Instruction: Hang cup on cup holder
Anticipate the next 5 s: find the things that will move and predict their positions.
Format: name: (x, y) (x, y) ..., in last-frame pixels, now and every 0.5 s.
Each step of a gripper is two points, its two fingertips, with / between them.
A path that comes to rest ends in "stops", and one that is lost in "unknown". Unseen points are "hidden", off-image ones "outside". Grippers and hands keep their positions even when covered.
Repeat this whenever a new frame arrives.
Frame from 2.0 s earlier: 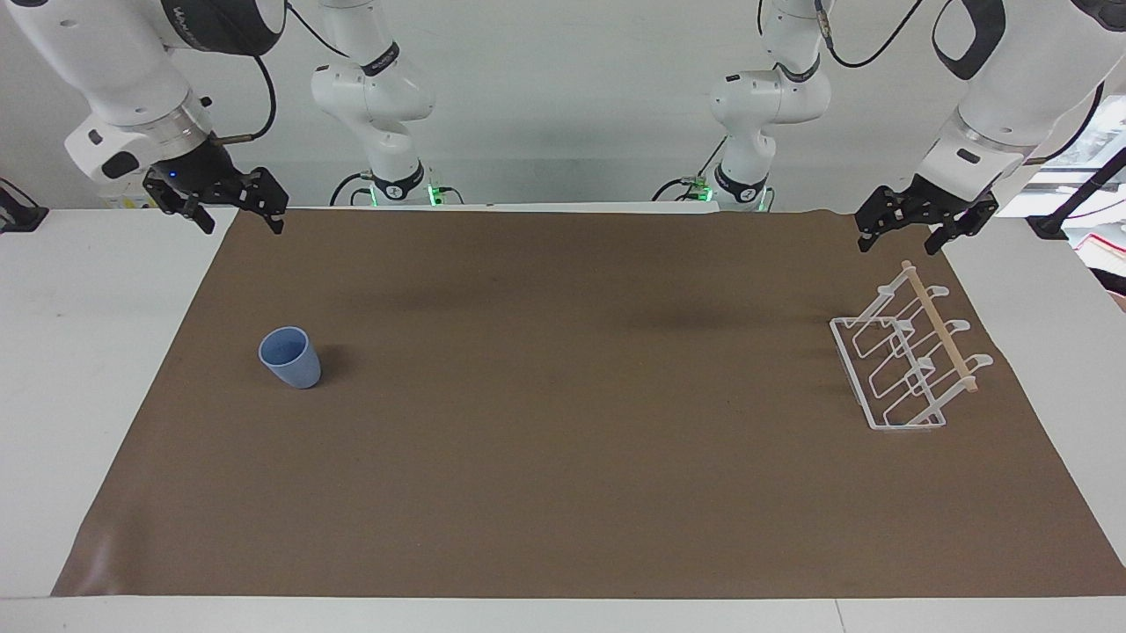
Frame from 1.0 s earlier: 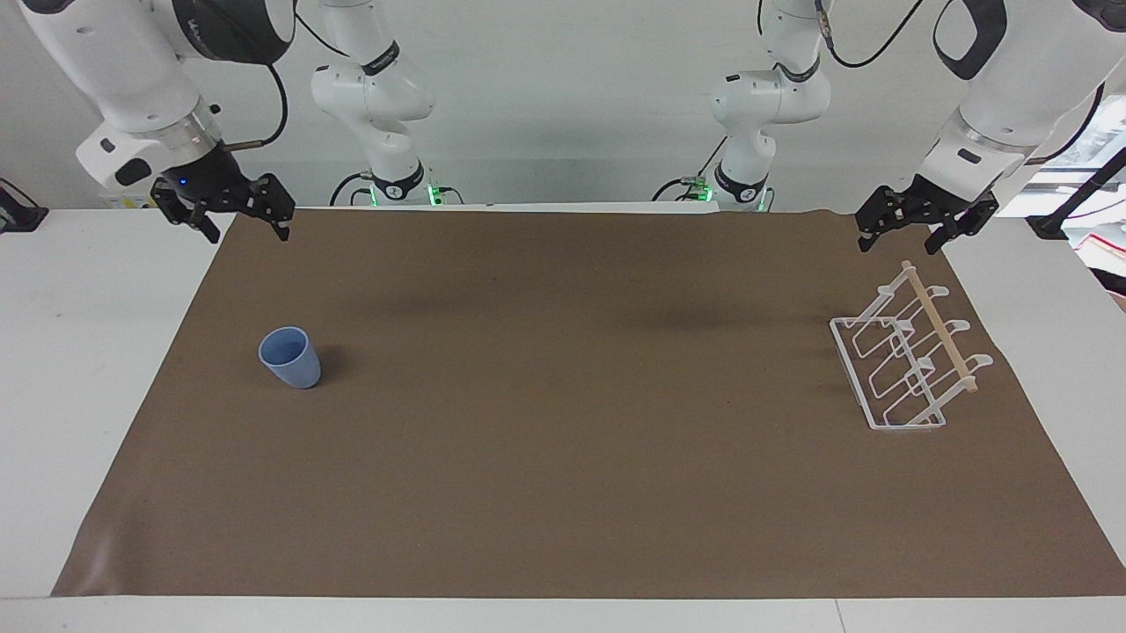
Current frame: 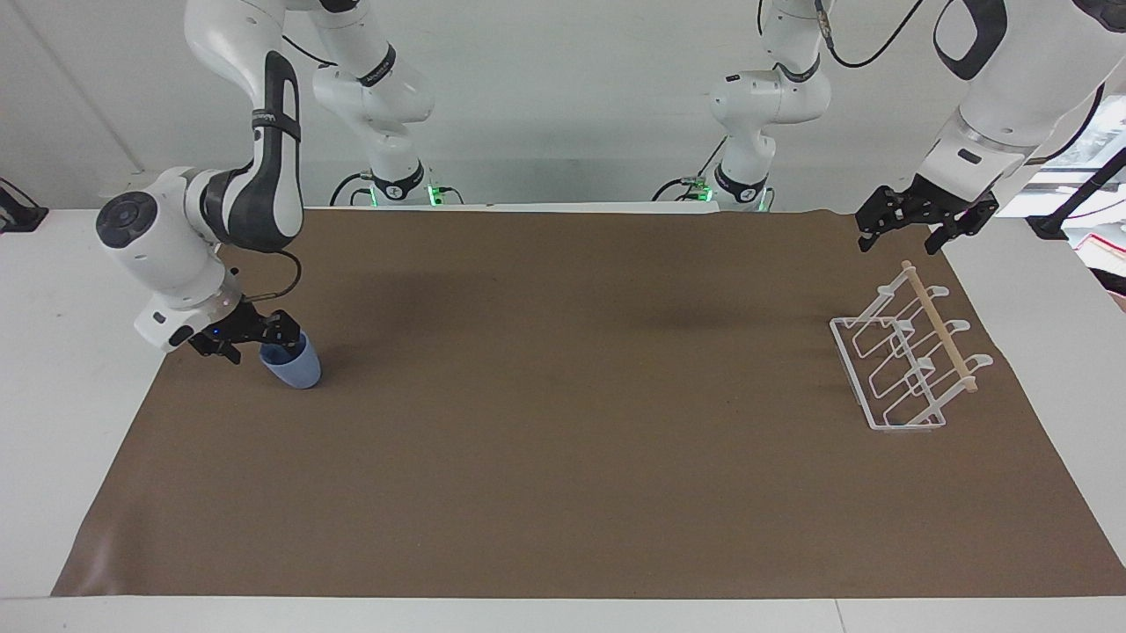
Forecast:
blue plastic cup: (290, 357) (290, 357) (297, 349) (418, 298) (546, 266) (604, 250) (621, 246) stops
robot's left gripper: (867, 245)/(929, 247) (865, 245)/(926, 247) (863, 244)/(924, 246) (854, 248)/(905, 233) (801, 266)/(819, 230) (722, 256)/(714, 211) (666, 255)/(650, 207) (639, 275)/(620, 230) (615, 277)/(604, 232) (618, 280)/(611, 244) (615, 278)/(611, 242)
robot's right gripper: (241, 359)/(292, 351) (255, 361)/(287, 355) (272, 356)/(274, 355) (399, 313)/(401, 311) (539, 279)/(541, 277) (586, 263)/(588, 262) (603, 260)/(604, 258) stops

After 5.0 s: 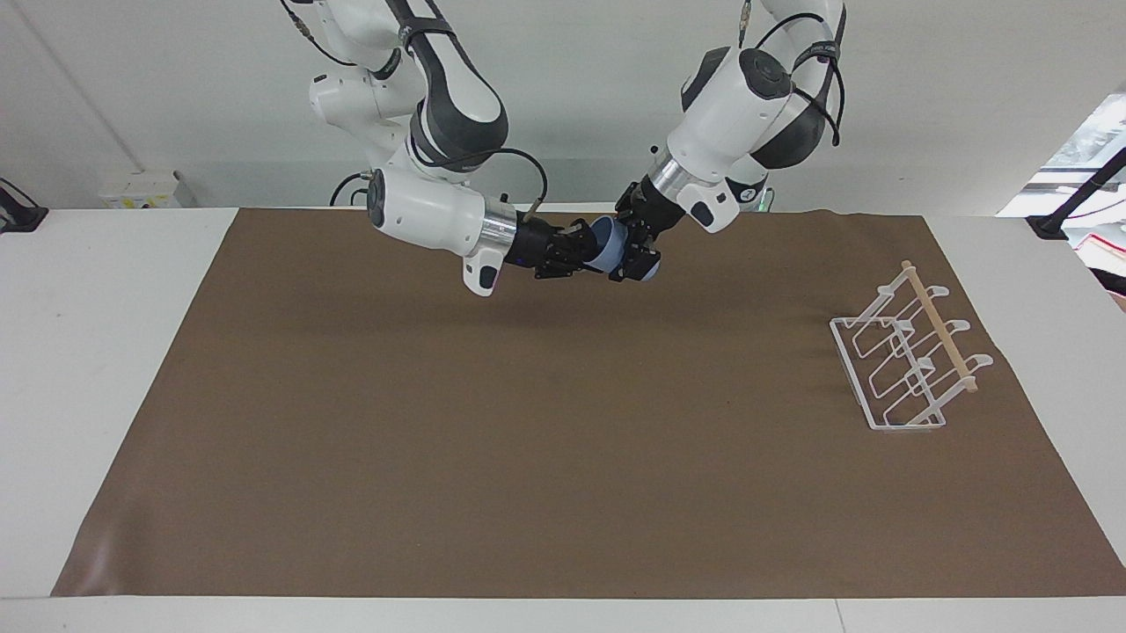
blue plastic cup: (623, 248) (665, 256) (769, 278) (888, 304) (943, 324) (941, 330) (949, 336) (936, 345) (916, 358) (905, 370) (901, 377)
robot's left gripper: (615, 278)/(611, 242) (661, 286)/(655, 249) (763, 305)/(767, 270) (891, 332)/(899, 288) (953, 354)/(947, 308) (952, 356)/(941, 313) (969, 360)/(956, 317) (952, 371)/(941, 329) (940, 379)/(925, 330) (962, 355)/(937, 309) (974, 311)/(964, 257)
robot's right gripper: (604, 265)/(609, 261) (578, 291)/(610, 265) (482, 339)/(516, 319) (318, 330)/(373, 319) (193, 218)/(261, 221) (198, 211)/(266, 216) (213, 207)/(280, 213) (210, 205)/(276, 212) (207, 204)/(273, 212) stops

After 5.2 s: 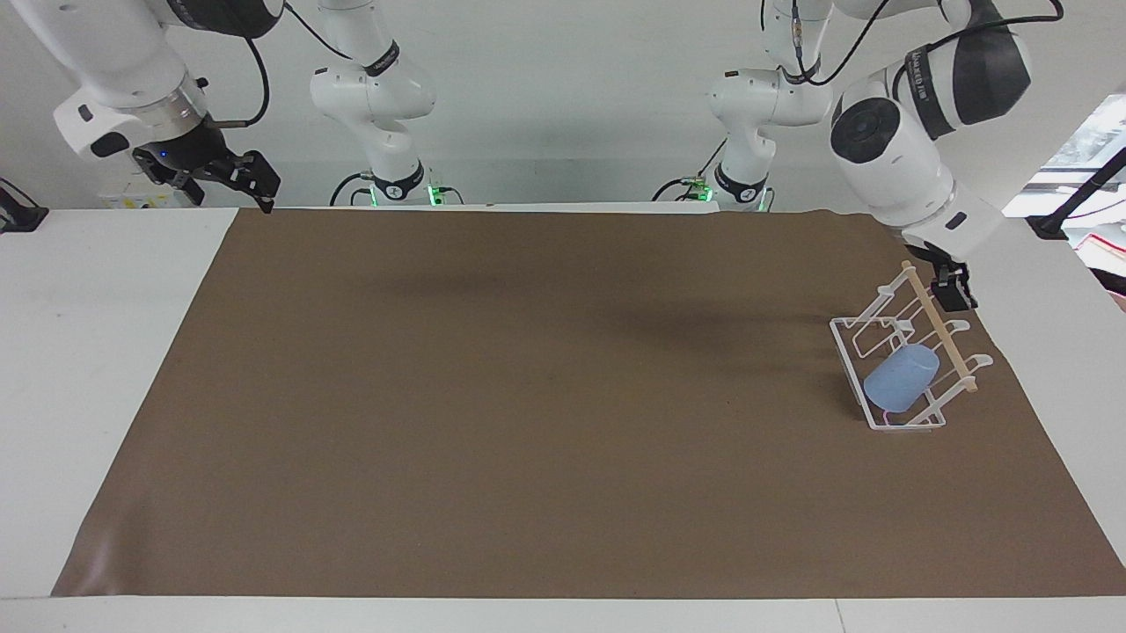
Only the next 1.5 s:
robot's left gripper: (970, 303)/(971, 249) (889, 299)/(933, 264) (892, 252)/(954, 250) (856, 245)/(918, 249)

